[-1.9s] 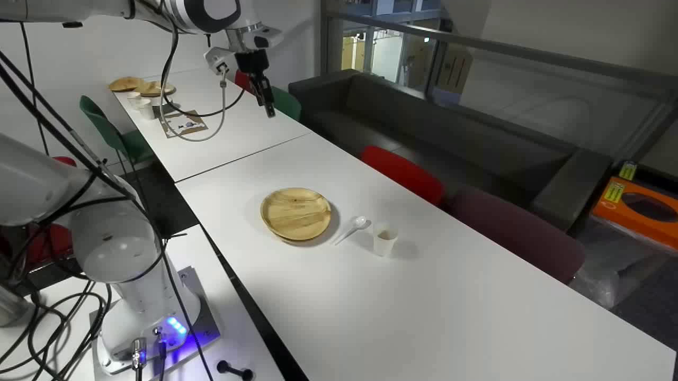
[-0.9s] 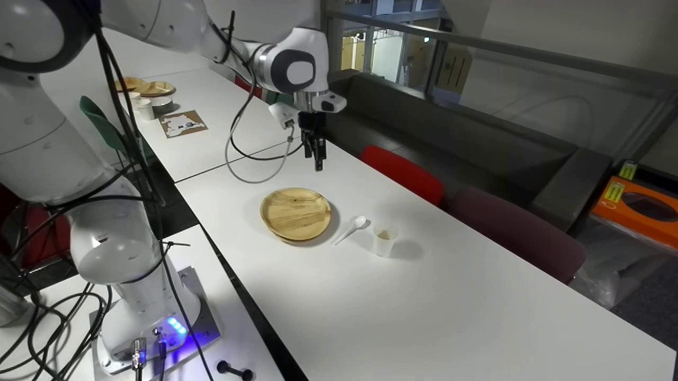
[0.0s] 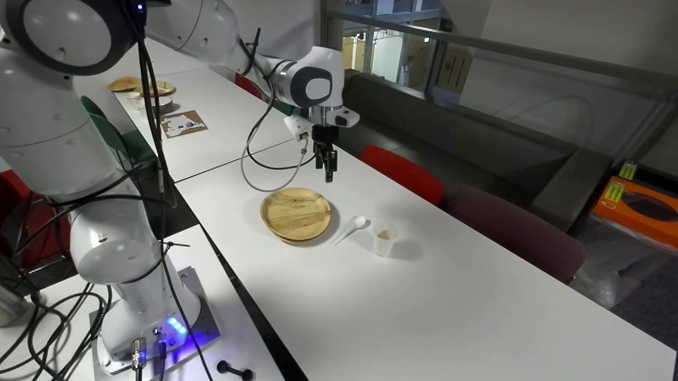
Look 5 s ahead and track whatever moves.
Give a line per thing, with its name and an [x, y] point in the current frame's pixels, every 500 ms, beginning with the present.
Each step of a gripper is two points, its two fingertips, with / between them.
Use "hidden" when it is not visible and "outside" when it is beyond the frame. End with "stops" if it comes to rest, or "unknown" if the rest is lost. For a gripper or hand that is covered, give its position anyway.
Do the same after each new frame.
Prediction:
darker wooden plate: [296, 213] [296, 213] [296, 213] [296, 213] [300, 216] [303, 219] [303, 218] [300, 213] [304, 204] [319, 194] [333, 198]
gripper: [330, 182]/[320, 170] [336, 206]/[321, 195] [338, 238]/[319, 227] [340, 241]/[320, 231] [338, 239]/[325, 232] [333, 237]/[330, 235] [333, 235]/[331, 234] [330, 224]/[328, 223] [331, 208]/[329, 207] [340, 187]/[338, 185] [348, 177]/[347, 175]

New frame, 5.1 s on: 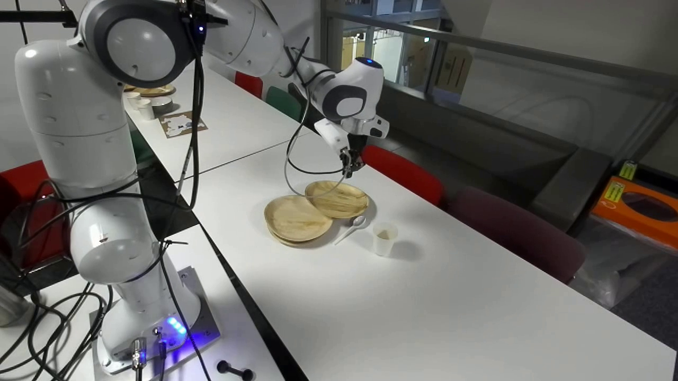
darker wooden plate: [337, 199] [338, 199] [338, 199] [338, 199] [341, 198] [342, 195] [342, 193] [342, 190] [342, 189] [344, 189] [349, 188]
gripper: [348, 179]/[346, 176] [338, 205]/[332, 194] [331, 222]/[327, 208] [334, 225]/[333, 211] [337, 220]/[338, 214] [342, 212]/[342, 210] [337, 205]/[338, 204] [334, 208]/[337, 198] [337, 211]/[343, 197] [342, 215]/[346, 203] [347, 210]/[348, 206]

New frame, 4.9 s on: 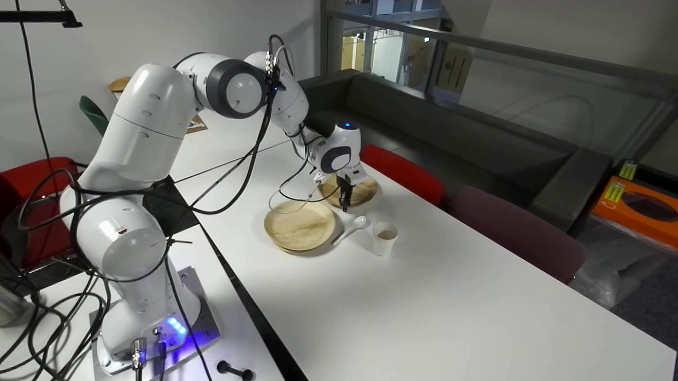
darker wooden plate: [347, 188] [359, 183] stops

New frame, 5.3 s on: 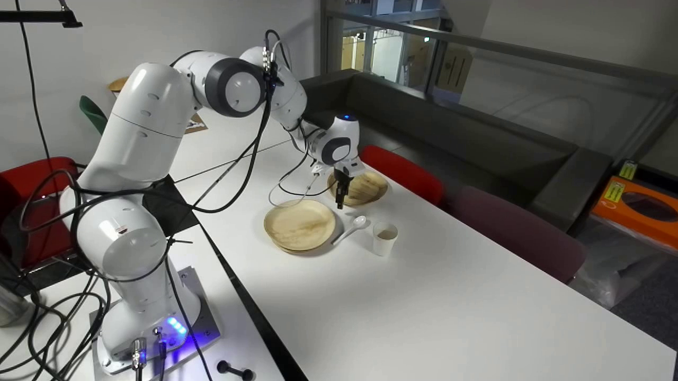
pale wooden plate with brown streak: [300, 225] [300, 225] [300, 225] [300, 225] [301, 229] [306, 241] stops
plain pale wooden plate: [300, 228] [300, 228] [300, 228] [300, 228] [301, 231] [306, 243] stops
gripper: [341, 208]/[346, 195] [329, 210]/[335, 196] [320, 214]/[330, 198] [324, 220]/[339, 205] [326, 229]/[340, 218] [331, 227]/[336, 223] [328, 229]/[339, 221] [325, 230]/[340, 219] [329, 228]/[337, 223] stops

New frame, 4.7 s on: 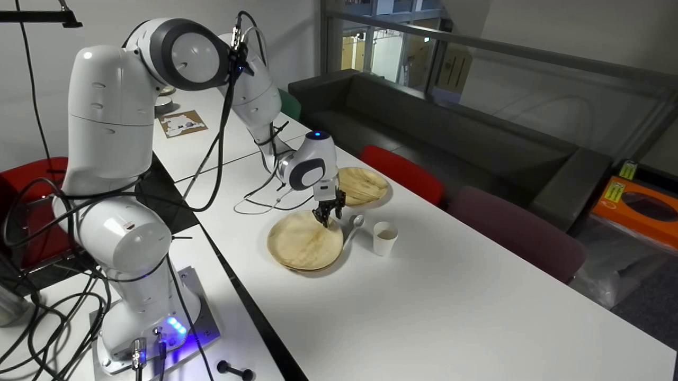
gripper: [328, 227]/[339, 218] [333, 222]/[336, 221] [335, 218]/[337, 216] [322, 211]/[323, 210] [324, 203]/[326, 202] [337, 186]/[339, 184] [334, 187]/[344, 182] [322, 217]/[336, 210] [324, 227]/[337, 220] [326, 227]/[336, 222] [330, 226]/[332, 225]

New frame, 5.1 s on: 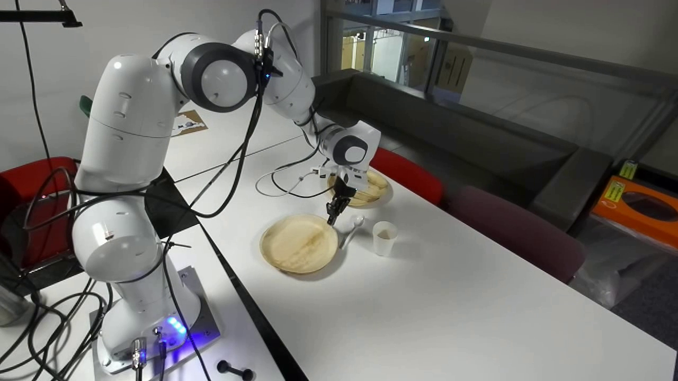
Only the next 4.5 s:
pale wooden plate with brown streak: [299, 244] [299, 244] [299, 244] [300, 250] [300, 251] [295, 252] [283, 254] [293, 250] [311, 231] [334, 207]
plain pale wooden plate: [299, 246] [299, 246] [299, 246] [300, 253] [300, 254] [295, 258] [296, 263] stops
gripper: [330, 226]/[331, 225] [327, 228]/[333, 225] [323, 230]/[332, 225] [326, 230]/[328, 229] [327, 229]/[328, 228] [322, 225]/[322, 224] [306, 226]/[306, 225] [313, 222]/[313, 221] [329, 200]/[330, 199] [339, 173]/[340, 172]

